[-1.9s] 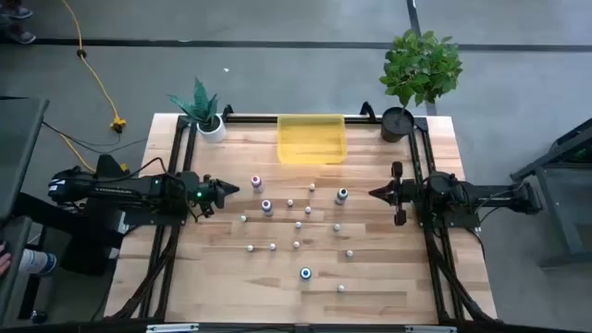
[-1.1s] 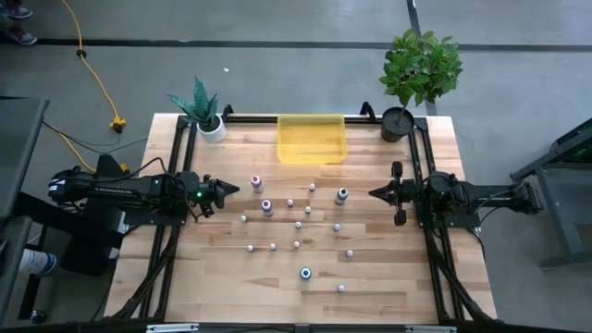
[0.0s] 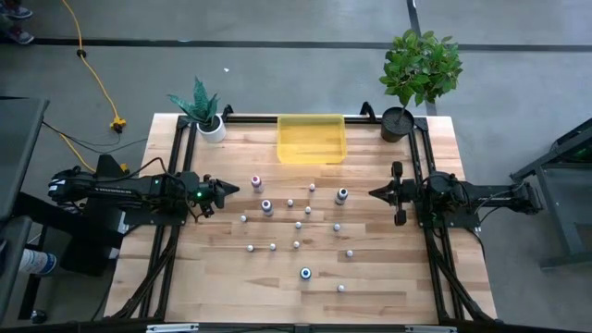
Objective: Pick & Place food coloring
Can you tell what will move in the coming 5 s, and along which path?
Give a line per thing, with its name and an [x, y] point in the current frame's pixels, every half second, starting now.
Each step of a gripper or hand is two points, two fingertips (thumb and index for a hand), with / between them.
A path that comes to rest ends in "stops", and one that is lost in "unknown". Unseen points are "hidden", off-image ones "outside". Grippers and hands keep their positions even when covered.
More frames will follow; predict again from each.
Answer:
robot's left gripper: [239, 189]/[239, 189] [239, 189]/[239, 189] [239, 187]/[239, 187] [237, 214]/[237, 214] [236, 220]/[236, 220] [236, 215]/[236, 215] [238, 207]/[238, 207] [241, 198]/[241, 198] [242, 196]/[242, 196] [242, 194]/[242, 194] [241, 179]/[241, 179]

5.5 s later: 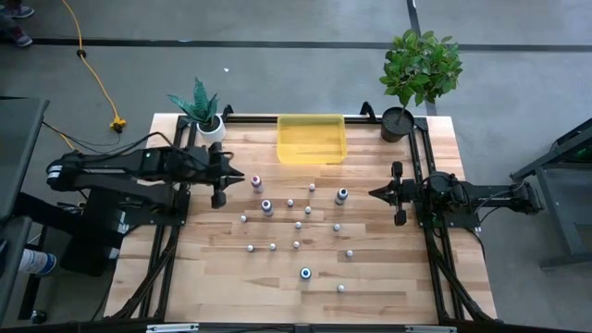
red food coloring bottle: [257, 184] [257, 184] [257, 184] [257, 184] [257, 184] [257, 184] [256, 183] hidden hidden hidden [289, 118]
robot's left gripper: [245, 175]/[245, 179] [248, 171]/[250, 185] [254, 166]/[254, 181] [258, 172]/[256, 186] [258, 172]/[257, 186] [257, 176]/[257, 185] [256, 176]/[256, 181] [269, 146]/[270, 151] [291, 118]/[293, 123] [295, 118]/[298, 122] [287, 113]/[291, 115]

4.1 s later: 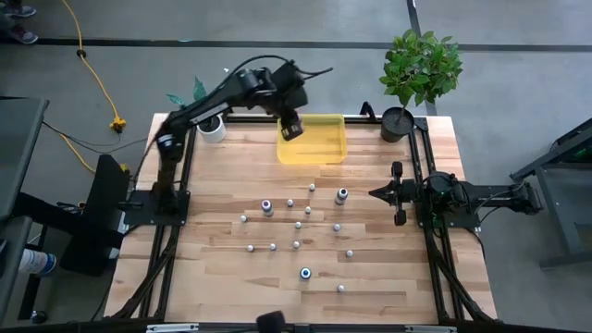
robot's left gripper: [297, 115]/[299, 121] [293, 116]/[296, 120] [286, 112]/[290, 115] [286, 114]/[290, 116] [284, 114]/[291, 118] [283, 106]/[290, 111] [312, 122]/[315, 130] [331, 159]/[330, 168] [339, 184]/[335, 192] [343, 184]/[340, 192] [345, 186]/[341, 194]

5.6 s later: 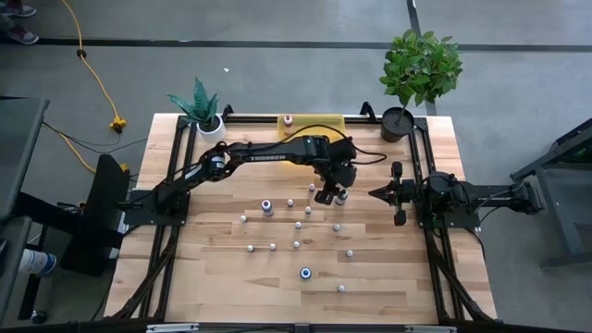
black food coloring bottle: [341, 196] [340, 197] [340, 197] [341, 186] hidden [307, 123] [305, 120] [302, 122] stops
operator's hand: outside outside outside outside outside [314, 331]/[310, 328] [315, 323]/[311, 321] [315, 318]/[310, 315] stops
robot's left gripper: [346, 189]/[342, 197] [345, 192]/[341, 200] [344, 192]/[342, 196] [342, 174]/[342, 179] [320, 134]/[323, 138] [305, 112]/[309, 114] [303, 107]/[308, 109] [301, 112]/[306, 114] [298, 116]/[303, 117] [297, 116]/[305, 119] [294, 110]/[307, 114]

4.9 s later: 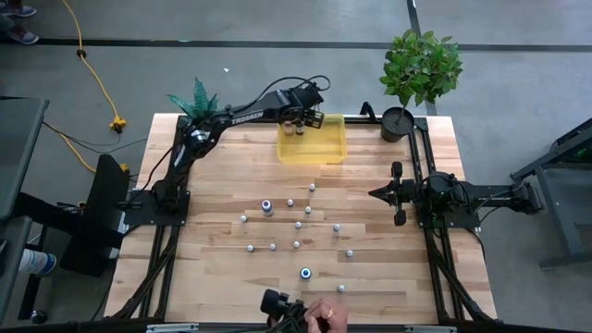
purple food coloring bottle: [267, 208] [267, 208] [267, 208] [267, 208] [267, 208] [267, 208] [267, 208] [268, 207] [270, 199] [279, 175] hidden
robot's left gripper: [294, 112]/[307, 116] [288, 104]/[300, 110] [262, 131]/[270, 144] [252, 180]/[254, 195] [258, 192]/[259, 206] [266, 195]/[265, 209] [269, 200]/[267, 214] [268, 203]/[267, 210] [271, 197]/[271, 202] [276, 153]/[279, 157] [297, 118]/[302, 121]

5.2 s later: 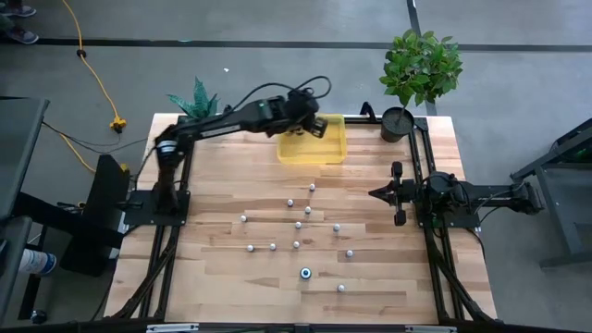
robot's left gripper: [308, 113]/[312, 115] [311, 113]/[316, 114] [311, 117]/[316, 118] [309, 118]/[314, 119] [308, 118]/[313, 119] [308, 118]/[314, 119] [309, 117]/[315, 118] [309, 117]/[315, 119] [308, 117]/[317, 119] [311, 108]/[321, 111] [313, 90]/[322, 97]

